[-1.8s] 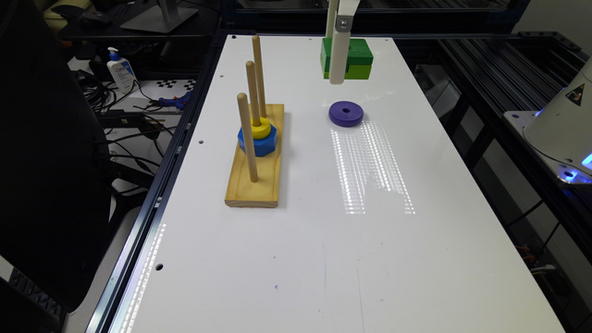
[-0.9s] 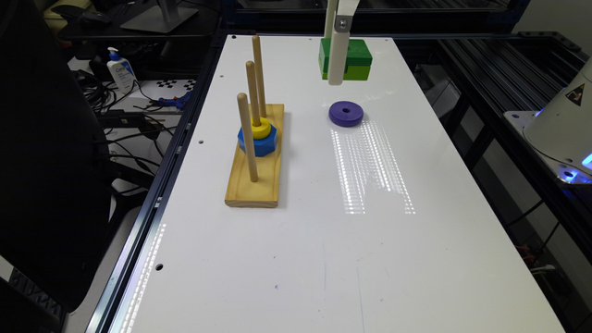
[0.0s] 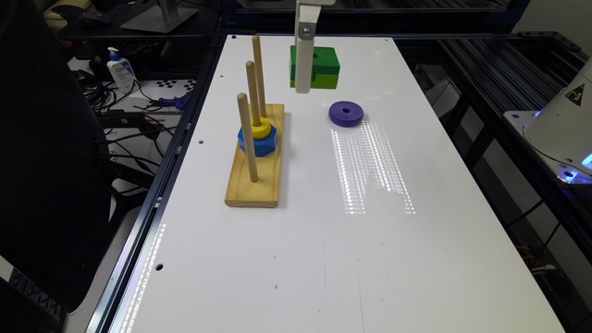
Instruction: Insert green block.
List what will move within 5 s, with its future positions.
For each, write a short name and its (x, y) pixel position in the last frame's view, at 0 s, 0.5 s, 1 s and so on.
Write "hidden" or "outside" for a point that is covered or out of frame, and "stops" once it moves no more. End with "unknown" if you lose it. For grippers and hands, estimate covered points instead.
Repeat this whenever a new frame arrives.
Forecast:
green block: (314, 68) (272, 80) (250, 83) (250, 86) (251, 88) (251, 86) (251, 86) (251, 85) (252, 81) stops
gripper: (296, 64) (256, 76) (234, 79) (235, 84) (235, 85) (235, 82) (235, 83) (236, 81) (237, 77) stops

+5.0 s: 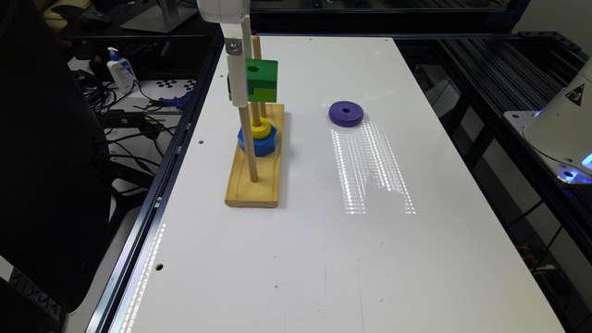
gripper: (238, 76) (239, 78) (238, 79) (233, 80) (222, 81) (221, 82) (230, 81) (237, 82) (236, 82) (233, 83) (231, 86)

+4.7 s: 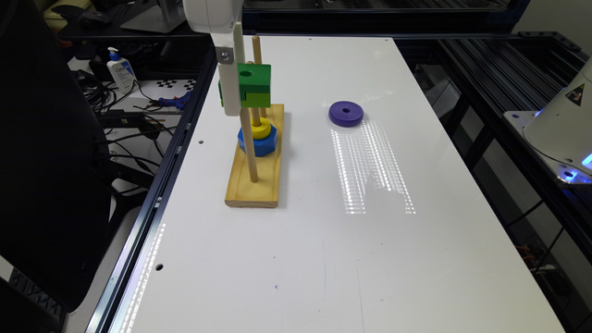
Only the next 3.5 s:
green block: (246, 85) (245, 86) (244, 86) (240, 95) (240, 100) (241, 109) (243, 115) (245, 120)
gripper: (231, 85) (231, 85) (230, 85) (226, 93) (226, 99) (227, 108) (231, 118) (231, 120)

